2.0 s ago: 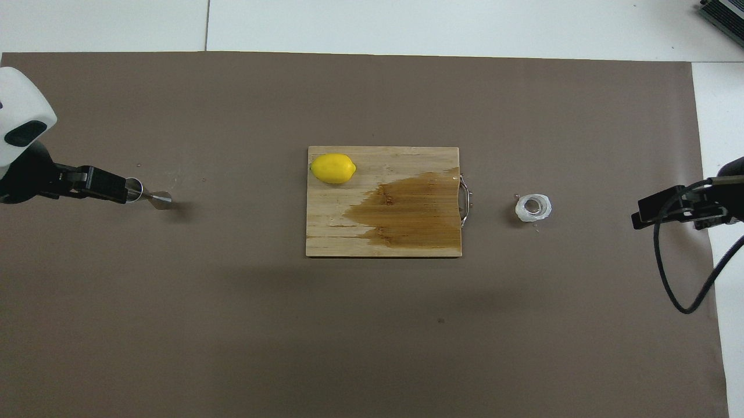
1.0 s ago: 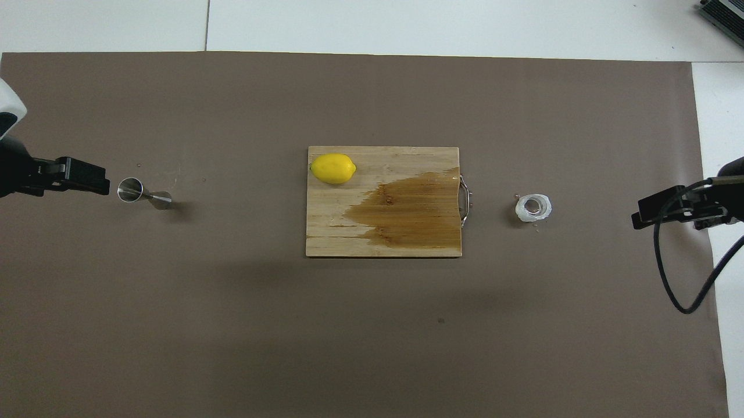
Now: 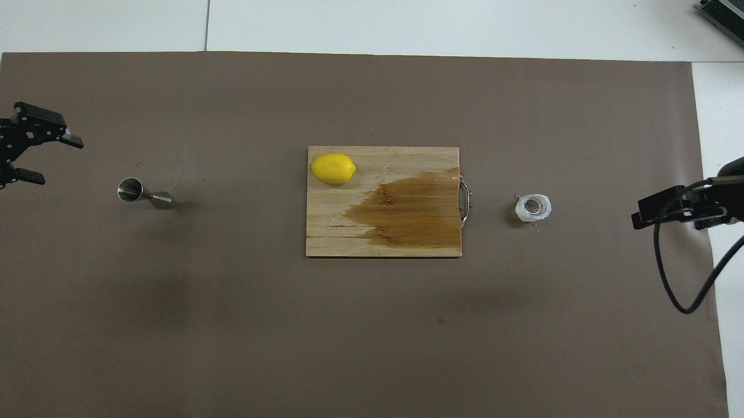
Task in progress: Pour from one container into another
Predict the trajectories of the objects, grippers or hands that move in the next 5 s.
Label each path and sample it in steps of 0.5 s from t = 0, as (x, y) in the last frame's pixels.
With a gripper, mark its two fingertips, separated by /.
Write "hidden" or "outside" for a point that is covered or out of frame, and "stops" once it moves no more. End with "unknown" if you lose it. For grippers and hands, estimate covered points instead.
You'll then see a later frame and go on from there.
steel jigger: (144, 195) (144, 195) (144, 195) (144, 195) (144, 195) (144, 195) (145, 196) (147, 197) (155, 194) (202, 187) (256, 190)
robot's left gripper: (75, 143)/(38, 177) (89, 137)/(68, 178) (94, 146)/(89, 188) (117, 168)/(119, 210) (137, 184)/(143, 223) (143, 186)/(152, 225) (146, 185)/(155, 215) (153, 191)/(155, 201) (164, 187)/(166, 198) (216, 181)/(217, 192) (270, 184)/(271, 195)

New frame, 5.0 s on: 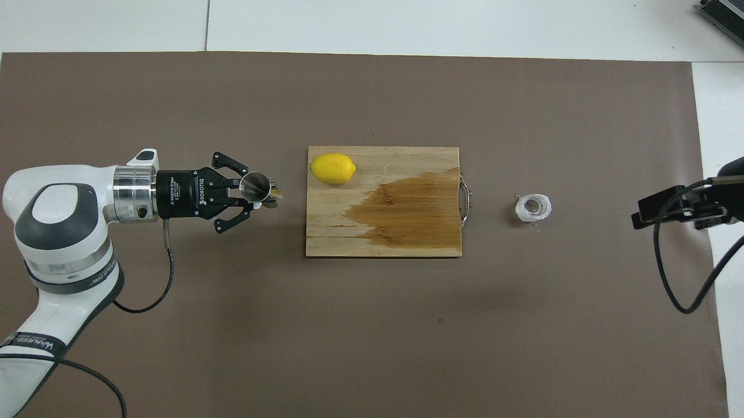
steel jigger: (260, 190) (289, 190) (346, 183) (379, 182) (386, 188) (392, 196) stops
robot's left gripper: (274, 184)/(274, 196) (302, 185)/(303, 197) (356, 178)/(359, 188) (386, 179)/(390, 188) (394, 185)/(397, 195) (395, 189)/(399, 198) (393, 189)/(398, 201) (378, 175)/(391, 215) (376, 177)/(379, 219) (365, 180)/(355, 221) (335, 187)/(306, 216)
robot's right gripper: (696, 222)/(638, 221) (696, 222)/(638, 221) (696, 222)/(638, 221) (696, 222)/(638, 221) (696, 222)/(638, 221) (696, 222)/(638, 221) (696, 222)/(638, 221) (696, 222)/(638, 221) (696, 224)/(637, 224) (689, 218)/(635, 232) (669, 195)/(637, 236)

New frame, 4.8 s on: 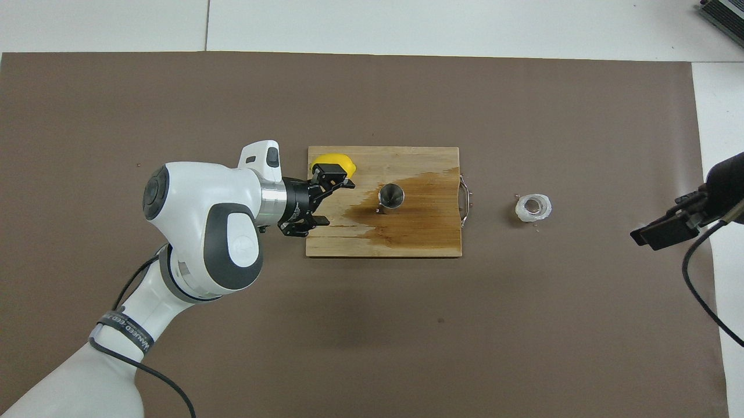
small clear glass: (532, 208) (532, 208) (532, 208) (532, 208) (532, 208) (532, 208) (532, 208) (503, 191) (466, 184) (436, 186) (417, 188)
robot's left gripper: (349, 182)/(327, 217) (285, 193)/(245, 213) (205, 175)/(157, 184) (130, 181)/(71, 181) (101, 175)/(34, 172) (111, 189)/(47, 185) stops
robot's right gripper: (680, 205)/(638, 236) (640, 188)/(629, 237) (587, 192)/(591, 236) (542, 193)/(549, 233) (532, 182)/(536, 221) (521, 190)/(524, 229) (516, 199)/(517, 219) (483, 187)/(483, 203) (446, 184)/(445, 198) (413, 185)/(412, 199) (410, 185)/(408, 199)

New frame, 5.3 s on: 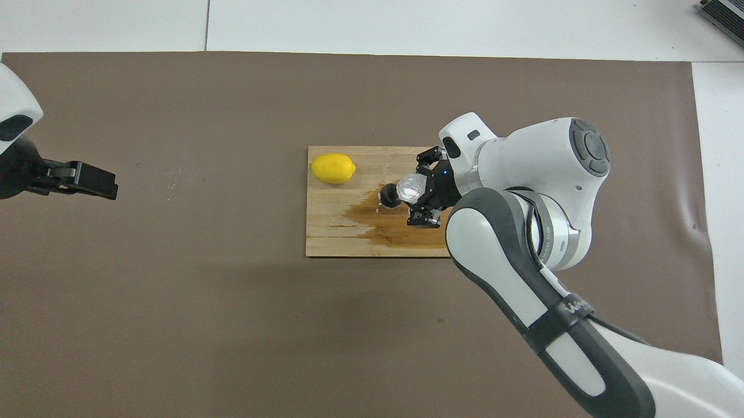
small clear glass: (413, 188) (408, 189) (405, 192) (407, 193) (407, 192) (407, 192) (407, 190) (404, 186) (425, 170) (455, 158) (494, 162)
robot's right gripper: (407, 187)/(405, 201) (407, 186)/(405, 200) (405, 188)/(403, 203) (408, 189)/(407, 203) (408, 188)/(407, 203) (408, 187)/(407, 201) (408, 186)/(407, 201) (403, 182)/(401, 196) (416, 163)/(415, 178) (441, 152)/(440, 167) (474, 153)/(473, 168)

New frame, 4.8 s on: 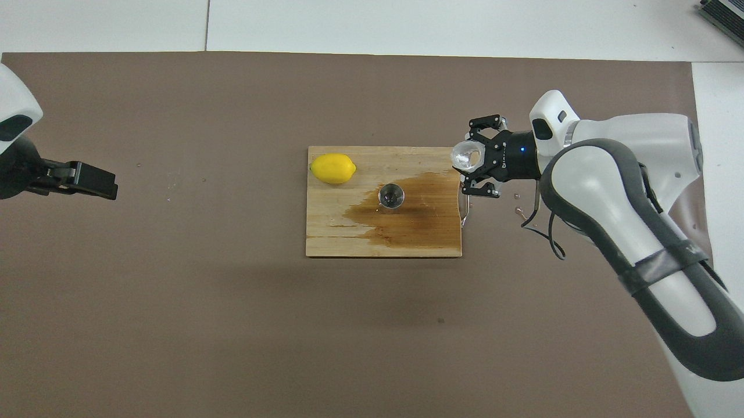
small clear glass: (468, 157) (519, 168) (523, 194) (529, 203) (527, 212) stops
robot's right gripper: (452, 151)/(450, 166) (496, 161)/(494, 176) (500, 186)/(499, 199) (509, 196)/(509, 209) (503, 204)/(503, 217) (504, 206)/(503, 221) (514, 195)/(513, 233) (560, 197)/(563, 238) (604, 199)/(599, 241) (583, 197)/(565, 232) (571, 207)/(533, 231)

